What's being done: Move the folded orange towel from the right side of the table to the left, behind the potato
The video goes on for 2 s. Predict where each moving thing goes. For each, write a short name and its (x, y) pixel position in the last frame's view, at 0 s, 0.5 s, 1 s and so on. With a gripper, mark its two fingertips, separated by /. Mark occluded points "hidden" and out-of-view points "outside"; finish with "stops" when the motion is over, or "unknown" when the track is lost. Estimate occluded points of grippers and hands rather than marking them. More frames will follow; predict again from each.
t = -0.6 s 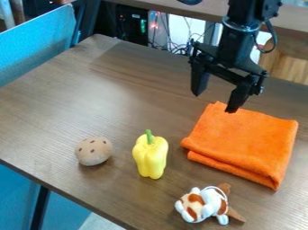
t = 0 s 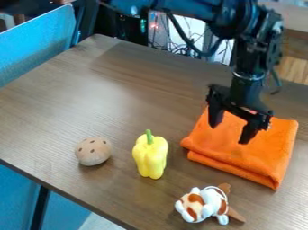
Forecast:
folded orange towel: (244, 143) (233, 140) (178, 123) (124, 107) (90, 97)
black robot gripper: (213, 127)/(243, 143) (206, 132)/(235, 148) (156, 114)/(182, 130) (106, 95)/(129, 113) (72, 79)/(97, 91)

